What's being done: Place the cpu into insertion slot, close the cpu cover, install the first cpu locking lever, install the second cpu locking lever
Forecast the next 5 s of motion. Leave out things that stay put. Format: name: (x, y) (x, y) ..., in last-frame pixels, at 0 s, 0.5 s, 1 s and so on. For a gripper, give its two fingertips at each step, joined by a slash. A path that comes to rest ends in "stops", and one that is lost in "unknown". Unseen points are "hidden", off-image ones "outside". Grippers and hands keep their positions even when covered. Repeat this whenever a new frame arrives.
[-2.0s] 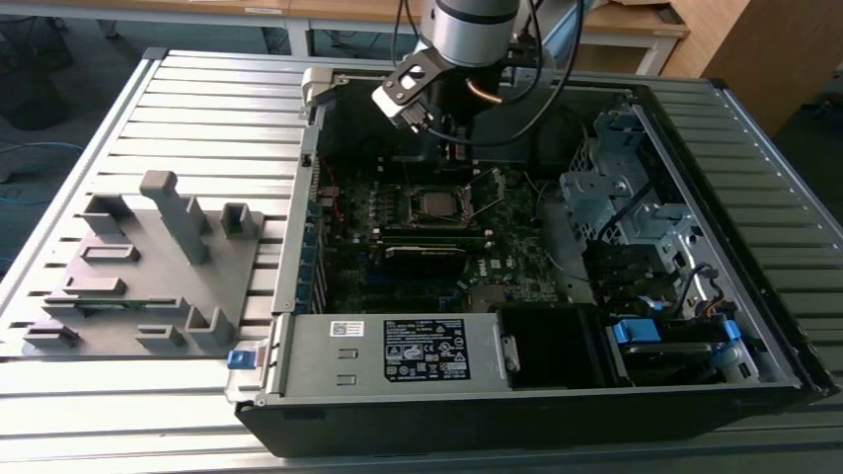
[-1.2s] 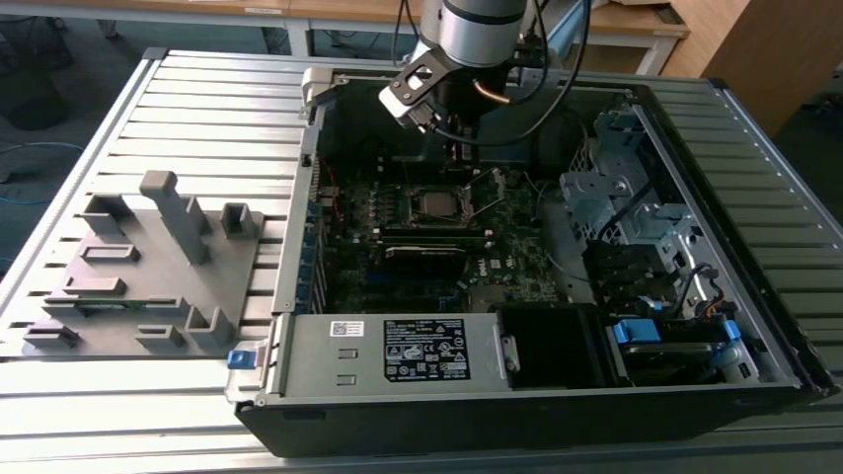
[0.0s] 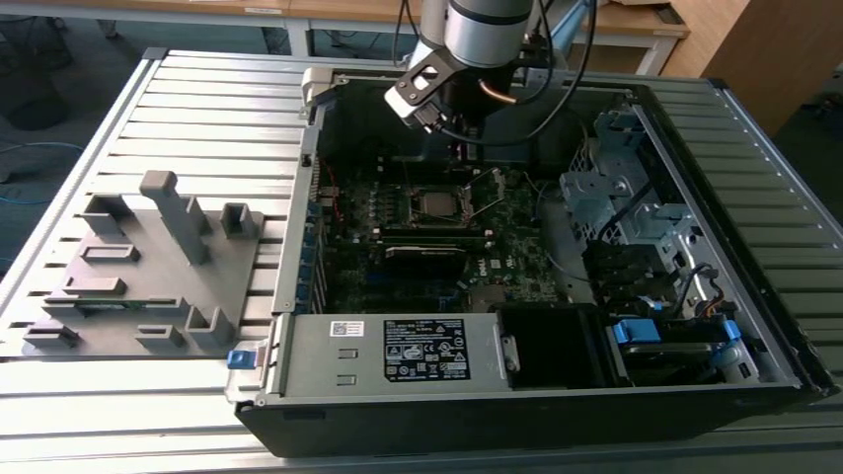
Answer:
gripper: (457, 178)/(457, 178) (458, 177)/(458, 177) (458, 177)/(458, 176) (464, 176)/(464, 176) (473, 176)/(473, 176) (485, 176)/(485, 176) (492, 176)/(492, 176) (498, 176)/(498, 176) (505, 176)/(505, 176) (511, 176)/(511, 176) (516, 176)/(516, 176)

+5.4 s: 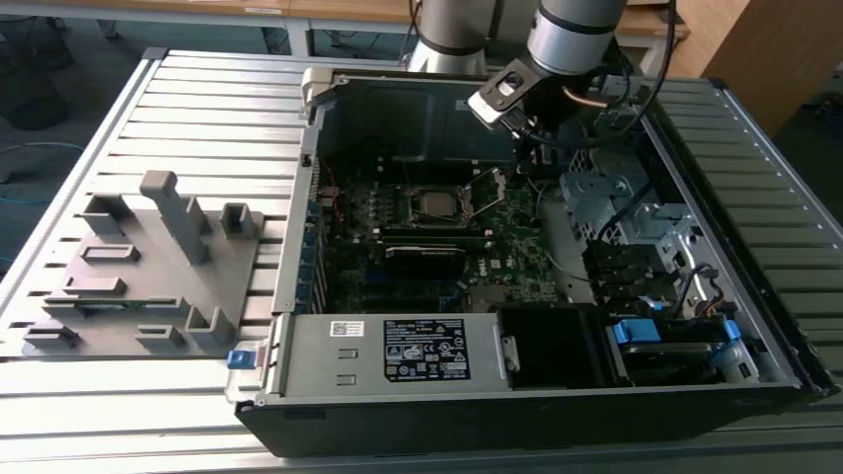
metal CPU socket cover: (485, 192) (485, 192) (484, 192) (483, 191) (479, 189) (473, 190) (465, 193) (456, 197) (447, 201) (439, 204) (439, 204)
gripper: (516, 178)/(516, 178) (515, 182)/(515, 182) (514, 183)/(514, 183) (508, 183)/(508, 183) (501, 183)/(501, 183) (492, 183)/(492, 183) (484, 183)/(484, 183) (477, 183)/(477, 183) (469, 183)/(469, 183) stops

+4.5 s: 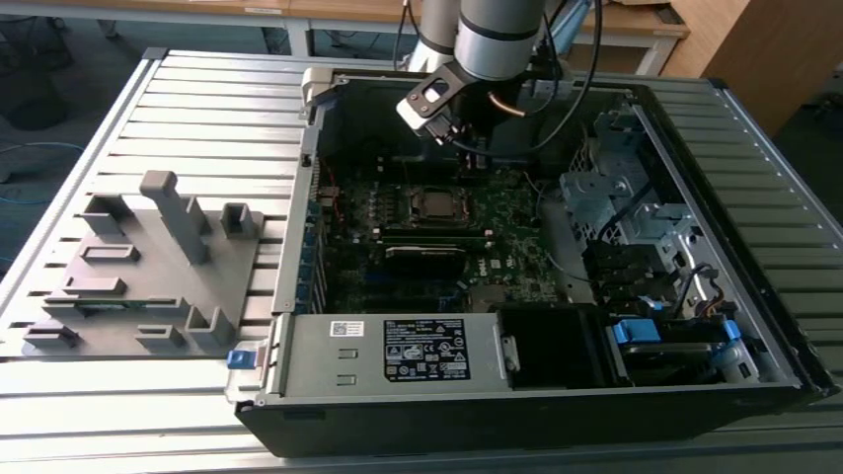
gripper: (465, 183)/(465, 183) (464, 183)/(464, 183) (464, 183)/(464, 183) (463, 183)/(463, 183) (457, 184)/(457, 184) (451, 187)/(451, 186) stops

